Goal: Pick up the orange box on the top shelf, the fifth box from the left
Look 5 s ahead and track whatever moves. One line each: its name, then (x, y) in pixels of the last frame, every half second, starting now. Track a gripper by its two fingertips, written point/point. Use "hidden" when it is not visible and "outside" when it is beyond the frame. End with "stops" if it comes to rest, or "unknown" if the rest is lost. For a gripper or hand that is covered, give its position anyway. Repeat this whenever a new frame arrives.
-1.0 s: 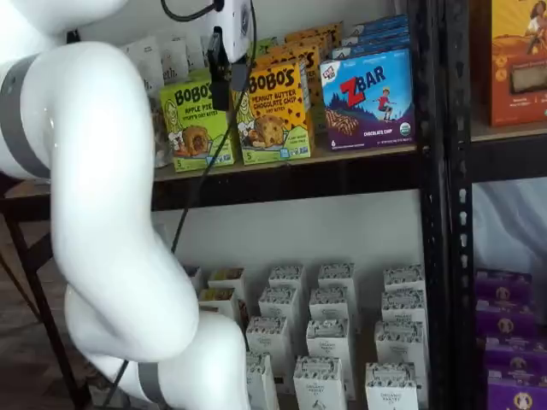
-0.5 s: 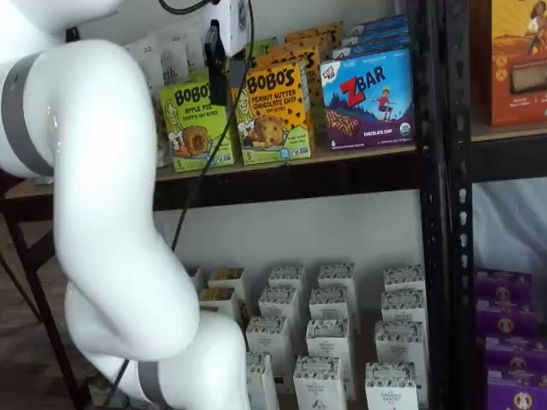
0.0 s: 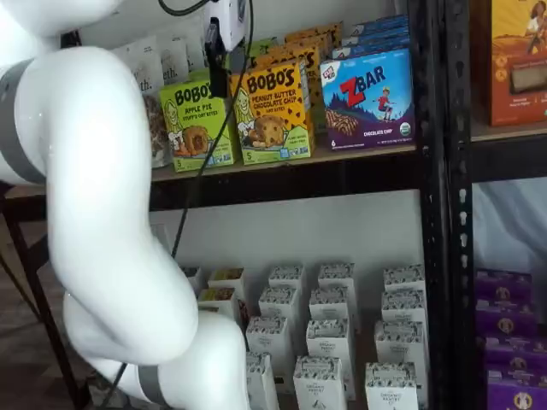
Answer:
gripper: (221, 94)/(237, 72) (236, 84)/(250, 58) (248, 78)/(261, 51) (259, 88)/(270, 60) (260, 95)/(271, 68) (259, 100)/(270, 75) (261, 104)/(271, 78) (263, 101)/(271, 82) (264, 98)/(270, 85) stops

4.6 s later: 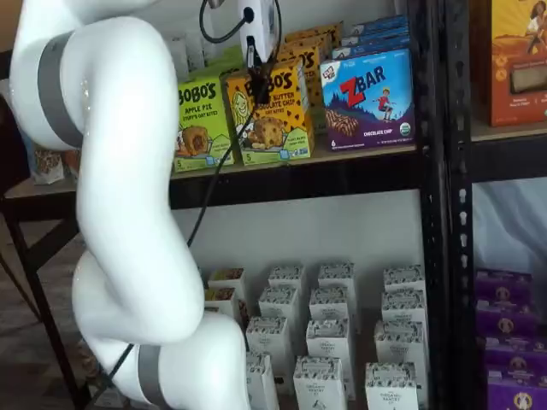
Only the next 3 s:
orange Bobo's peanut butter chocolate chip box: (270, 112) (269, 112) (268, 111) (265, 107) (261, 105) (251, 112) (242, 120)
gripper: (264, 97)/(270, 84) (265, 96)/(268, 88) (262, 95)/(265, 89) (260, 89)/(263, 83) (255, 86)/(258, 80) (242, 88)/(246, 82) (233, 101)/(237, 95)

